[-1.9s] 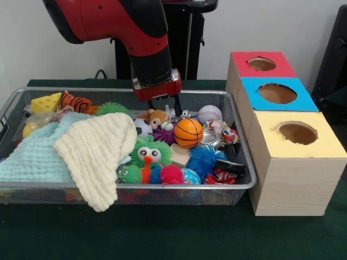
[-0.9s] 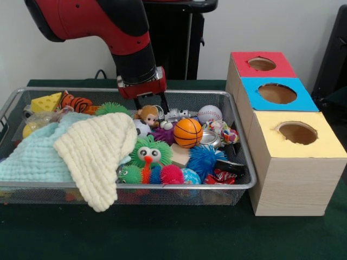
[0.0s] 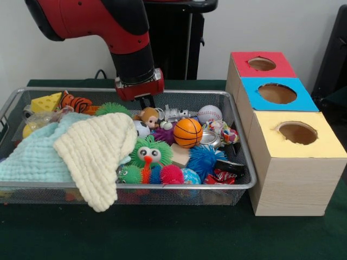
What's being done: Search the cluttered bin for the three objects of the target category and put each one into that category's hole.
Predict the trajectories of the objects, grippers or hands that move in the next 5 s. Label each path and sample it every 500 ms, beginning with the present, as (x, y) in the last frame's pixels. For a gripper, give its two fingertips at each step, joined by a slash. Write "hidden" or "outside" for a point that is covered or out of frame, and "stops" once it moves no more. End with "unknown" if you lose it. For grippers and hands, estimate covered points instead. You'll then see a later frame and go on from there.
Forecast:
gripper: (150, 120)/(150, 120) (150, 116)/(150, 116) (153, 80)/(153, 80) (160, 63)/(160, 63) (165, 69)/(162, 69) (170, 77)/(151, 80) (175, 90)/(158, 94) (177, 99)/(161, 103) (179, 105)/(162, 110) (174, 115)/(157, 119) (171, 113)/(154, 118)

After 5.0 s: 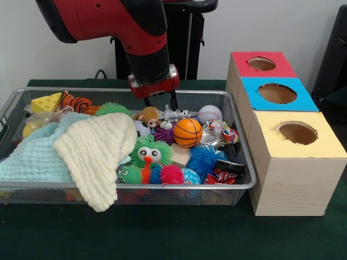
brown plush monkey: (148, 116) (149, 117) (147, 118) (142, 119) (141, 116) (156, 111) stops
gripper: (171, 113)/(154, 118) (174, 113)/(157, 118) (172, 115)/(155, 120) (166, 112)/(148, 118) (156, 107)/(137, 111) (139, 107)/(119, 111) (143, 114)/(124, 119) (153, 116)/(134, 121) (145, 106)/(126, 110) (132, 89)/(113, 92) (134, 80)/(117, 82)

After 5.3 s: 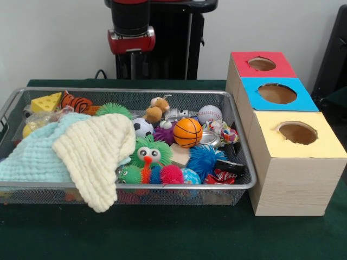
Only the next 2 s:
gripper: (142, 76)/(126, 78) (157, 70)/(142, 72) (176, 74)/(162, 78) (181, 78)/(168, 81) (183, 78)/(170, 82)

